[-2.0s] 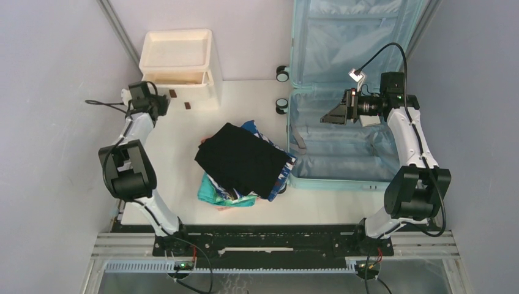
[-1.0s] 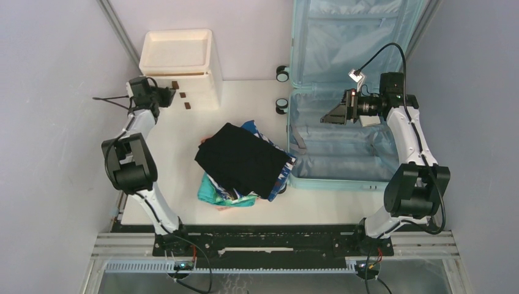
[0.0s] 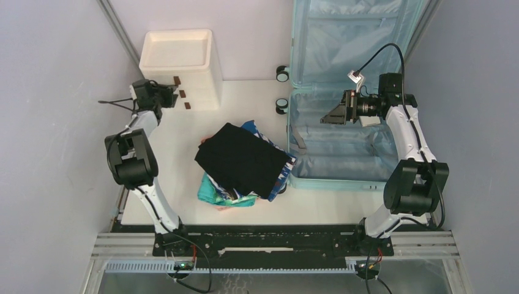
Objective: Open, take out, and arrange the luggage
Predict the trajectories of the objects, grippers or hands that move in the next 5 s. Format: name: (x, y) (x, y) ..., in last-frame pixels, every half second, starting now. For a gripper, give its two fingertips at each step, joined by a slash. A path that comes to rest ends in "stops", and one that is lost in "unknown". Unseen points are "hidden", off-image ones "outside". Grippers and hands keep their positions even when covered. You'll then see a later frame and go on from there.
robot's left gripper: (177, 94)/(177, 86) (181, 107)/(182, 99) (179, 101)/(184, 96) (180, 99)/(186, 94) (182, 95)/(187, 91) (184, 93)/(184, 93) (184, 98)/(184, 98) (183, 111)/(183, 111) (183, 126)/(184, 124) (169, 125)/(177, 117) (148, 131)/(167, 120)
robot's right gripper: (322, 120)/(328, 117) (322, 119)/(328, 117) (322, 119)/(328, 117) (323, 117)/(330, 115) (323, 117)/(330, 115) (323, 118)/(330, 116) (323, 118)/(331, 116) (326, 116)/(333, 115) (337, 115)/(351, 109) (344, 122)/(351, 112) (346, 116)/(350, 105)

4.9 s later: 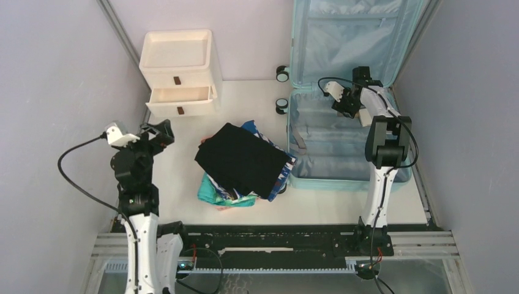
peach tube with gray cap: (347, 115) (347, 115) (346, 119) (342, 122) (337, 123) (334, 108) (329, 111) (323, 112) (317, 110) (306, 110) (236, 104)
robot's left gripper: (148, 131)/(167, 120) (160, 138)/(176, 128) (173, 135)/(186, 126) (185, 129)/(197, 123) (205, 128)/(216, 126) (241, 129)/(253, 128) (284, 124)/(297, 124) (309, 122)/(321, 120) (316, 121)/(321, 120) (305, 126)/(310, 126) (234, 116)/(238, 113)
robot's right gripper: (346, 116)/(350, 106) (347, 117)/(350, 108) (346, 117)/(347, 112) (337, 127)/(338, 122) (334, 125)/(335, 120) (333, 104)/(336, 100) (328, 111)/(330, 113) (322, 104)/(323, 107) (315, 105)/(315, 108) (312, 105)/(314, 111) (316, 108)/(320, 111)

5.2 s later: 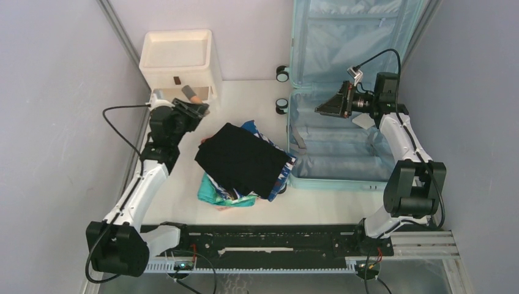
peach tube with gray cap: (193, 97) (182, 104) (180, 98) (181, 96) (185, 94) (193, 94) (194, 94) (195, 94) (193, 94) (186, 95) (185, 96)
robot's left gripper: (204, 110)/(207, 106) (186, 108)/(186, 102) (182, 101)/(182, 95) (182, 99)/(182, 93) (186, 96)/(185, 90) (188, 95)/(186, 85) (186, 87)/(185, 77) (172, 114)/(180, 103) (167, 137)/(179, 124) (180, 140)/(187, 129) (183, 135)/(186, 128)
robot's right gripper: (316, 109)/(320, 112) (318, 109)/(323, 111) (320, 108)/(325, 110) (321, 107)/(326, 110) (324, 107)/(329, 109) (326, 106)/(331, 109) (327, 106)/(332, 109) (332, 109)/(340, 108) (337, 104)/(348, 99) (338, 112)/(351, 107) (329, 118)/(342, 111)

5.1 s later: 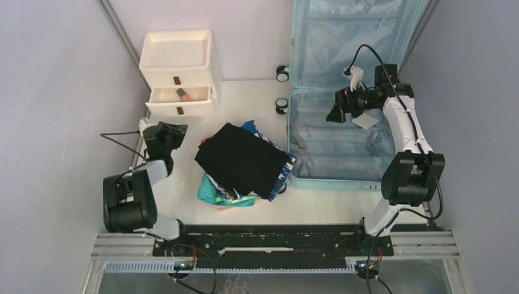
robot's left gripper: (183, 131)/(185, 126) (179, 103)/(180, 101) (179, 96)/(180, 91) (178, 110)/(178, 104) (184, 113)/(182, 106) (188, 110)/(184, 103) (188, 108)/(184, 102) (187, 109)/(180, 102) (185, 106)/(184, 105) (186, 105)/(186, 105) (189, 110)/(182, 104)

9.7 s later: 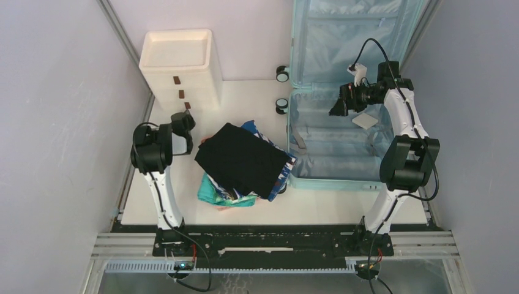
cream three-drawer organizer: (182, 70) (182, 70) (182, 70) (182, 70) (182, 70) (182, 70) (182, 70) (182, 70) (183, 77) (185, 84) (187, 89)
robot's left gripper: (187, 111)/(187, 111) (180, 117)/(179, 116) (168, 121)/(173, 115) (169, 125)/(187, 122) (177, 114)/(191, 113) (169, 66)/(187, 63) (189, 51)/(207, 45) (198, 57)/(211, 53) (209, 59)/(210, 59) (210, 78)/(211, 78) (191, 81)/(204, 78)

